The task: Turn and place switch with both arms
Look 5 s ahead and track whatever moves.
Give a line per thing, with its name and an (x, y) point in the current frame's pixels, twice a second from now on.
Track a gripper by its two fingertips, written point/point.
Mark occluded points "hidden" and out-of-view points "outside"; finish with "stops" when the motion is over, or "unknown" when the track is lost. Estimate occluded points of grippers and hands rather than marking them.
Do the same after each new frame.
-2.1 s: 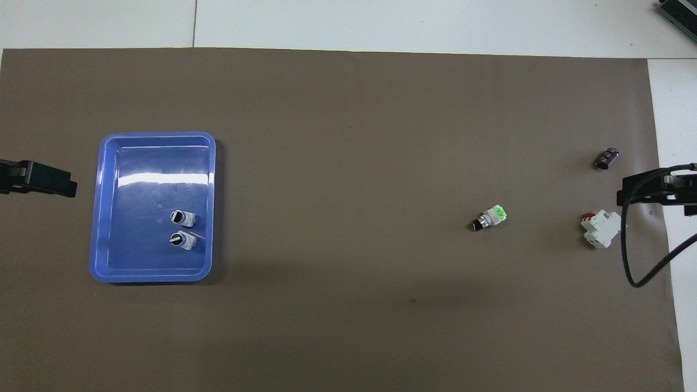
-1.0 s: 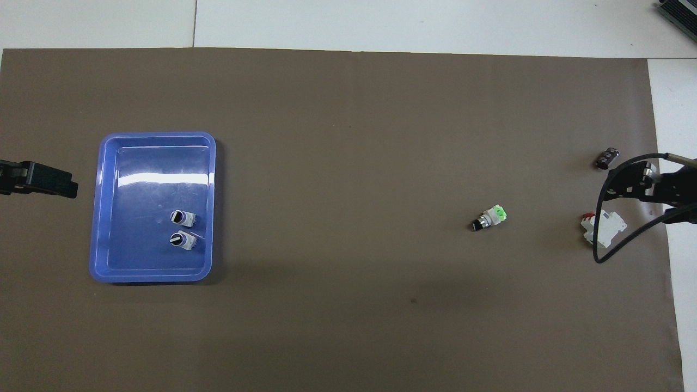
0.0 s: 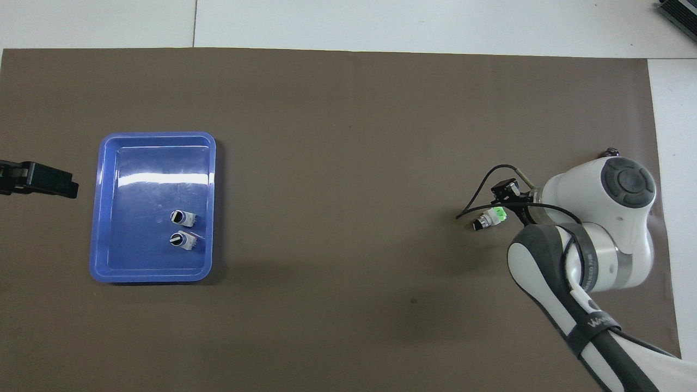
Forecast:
white and green rotary switch with black knob: (490, 218) (490, 218) (490, 219) (477, 212) (445, 193) (375, 196) (320, 213) (300, 210) stops
robot's left gripper: (70, 190)/(8, 187) (70, 190)/(9, 187) (71, 191)/(10, 187) (74, 192)/(13, 187) (91, 197)/(30, 190) (153, 194)/(100, 201) (190, 167)/(149, 206) (232, 186)/(193, 205) (254, 211)/(227, 209) (267, 204)/(248, 196) (278, 194)/(260, 187)
robot's right gripper: (520, 233)/(494, 200) (506, 234)/(485, 201) (499, 229)/(482, 202) (484, 221)/(477, 206) (444, 201)/(439, 181) (369, 209)/(367, 186) (311, 228)/(312, 204) (297, 225)/(299, 201) stops

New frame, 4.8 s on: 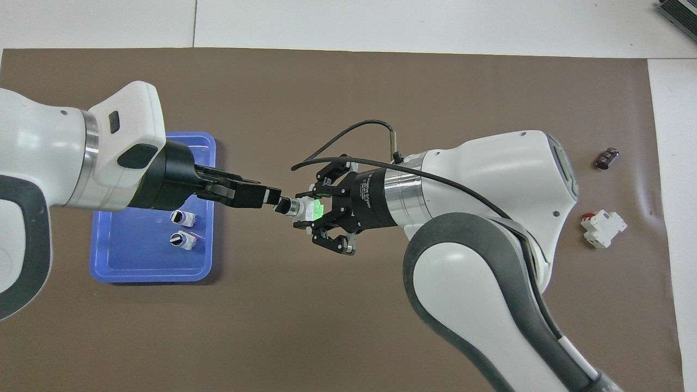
white and green rotary switch with black knob: (301, 208) (301, 208) (302, 208) (302, 209) (302, 209) (303, 206) (305, 204) (313, 192) (315, 184) stops
robot's left gripper: (276, 195)/(257, 188) (279, 198)/(263, 191) (284, 200)/(272, 195) (291, 211)/(278, 205) (284, 208)/(280, 206) (286, 206)/(282, 206) (289, 202)/(284, 205) (297, 184)/(295, 191) (299, 175)/(298, 182) stops
robot's right gripper: (297, 223)/(298, 198) (297, 223)/(299, 198) (298, 224)/(300, 199) (298, 223)/(299, 199) (298, 223)/(300, 199) (299, 222)/(301, 197) (301, 220)/(302, 195) (308, 207)/(311, 182) (310, 199)/(313, 174) (310, 199)/(313, 175) (308, 223)/(311, 175)

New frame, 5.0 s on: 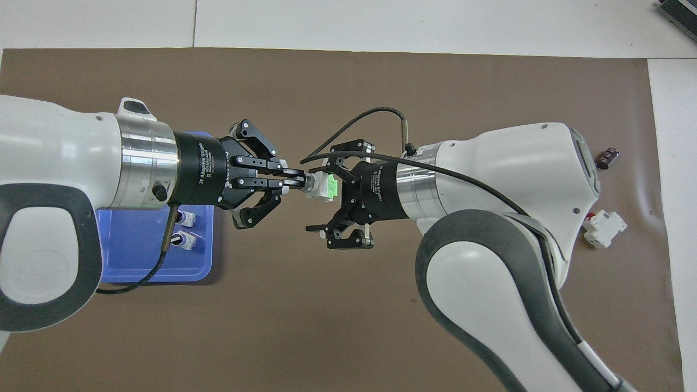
white and green rotary switch with black knob: (315, 184) (294, 195) (256, 210) (187, 217) (155, 198) (159, 184) (169, 189) (176, 192) (182, 195) stops
robot's left gripper: (298, 174)/(298, 181) (297, 187)/(297, 194) (252, 208)/(251, 214) (174, 212)/(172, 217) (141, 195)/(138, 199) (151, 180)/(147, 183) (159, 189)/(154, 190) (168, 192)/(164, 192) (175, 194)/(170, 193) (190, 190)/(160, 186) (170, 180)/(124, 174)
robot's right gripper: (308, 223)/(311, 175) (323, 243)/(317, 185) (366, 247)/(352, 187) (446, 216)/(412, 170) (553, 190)/(499, 171) (660, 184)/(602, 173) (678, 173)/(618, 161) (673, 176)/(614, 164) stops

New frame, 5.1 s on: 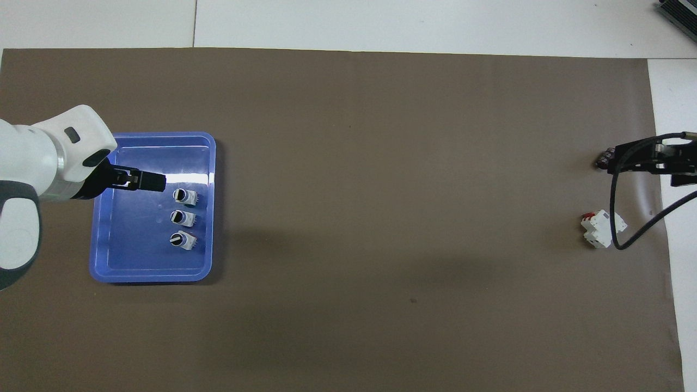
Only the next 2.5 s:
robot's left gripper: (159, 182)/(111, 176) (96, 178)/(34, 168) (56, 181)/outside (58, 186)/outside (62, 187)/outside (62, 190)/outside

